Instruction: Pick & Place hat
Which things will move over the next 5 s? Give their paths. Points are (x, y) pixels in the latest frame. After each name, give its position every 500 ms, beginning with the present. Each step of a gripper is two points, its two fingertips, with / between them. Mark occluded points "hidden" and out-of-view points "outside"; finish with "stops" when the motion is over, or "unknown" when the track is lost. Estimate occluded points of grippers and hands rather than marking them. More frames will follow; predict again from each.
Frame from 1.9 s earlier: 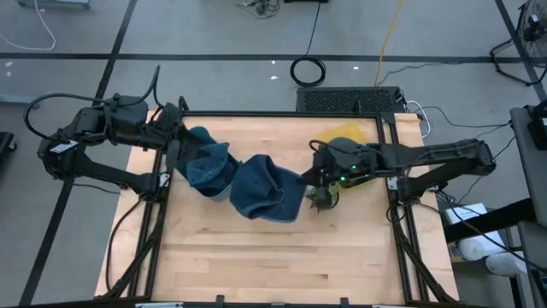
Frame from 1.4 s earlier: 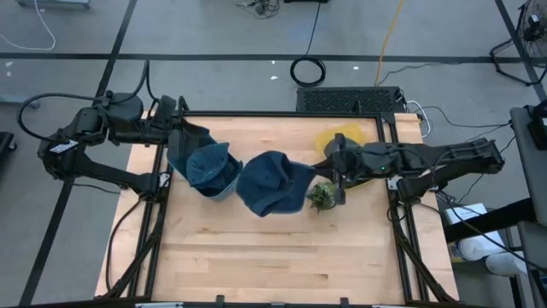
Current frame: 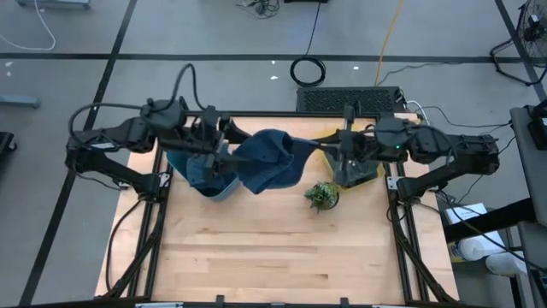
blue denim baseball cap: (272, 161) (276, 162) (275, 164) (265, 162) (238, 155) (215, 150) (206, 152) (203, 154) (200, 153) stops
robot's left gripper: (257, 140)/(253, 161) (256, 146)/(255, 162) (256, 143)/(257, 158) (256, 149)/(256, 154) (243, 130)/(243, 131) (216, 126)/(216, 126) (194, 127)/(194, 127) (192, 132)/(192, 132) (185, 134)/(186, 134) (179, 131)/(180, 131) (174, 128)/(175, 128)
robot's right gripper: (310, 143)/(310, 143) (315, 145)/(315, 144) (315, 145)/(315, 145) (315, 145)/(315, 145) (317, 152)/(318, 142) (320, 150)/(322, 135) stops

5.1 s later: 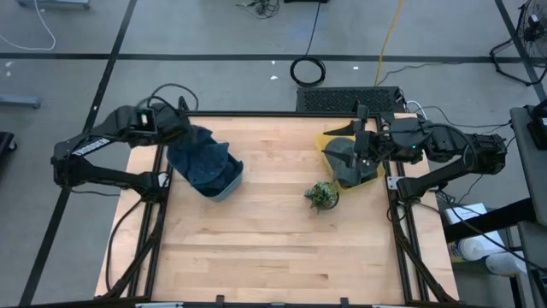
blue denim baseball cap: (197, 156) (203, 162) (209, 167) stops
robot's left gripper: (177, 132)/(178, 132) (197, 159)/(197, 159) (209, 170)/(210, 170) (214, 174)/(214, 174) (209, 172)/(218, 173) (209, 166)/(227, 172) (220, 156)/(227, 171) (205, 132)/(208, 156) (212, 145)/(213, 166) (213, 158)/(212, 175) (214, 163)/(213, 181)
robot's right gripper: (321, 150)/(323, 135) (321, 150)/(323, 135) (321, 151)/(323, 136) (321, 151)/(323, 136) (321, 151)/(323, 136) (321, 151)/(323, 136) (321, 153)/(323, 139) (304, 167)/(305, 154) (308, 179)/(309, 167) (327, 176)/(327, 166) (338, 173)/(339, 164)

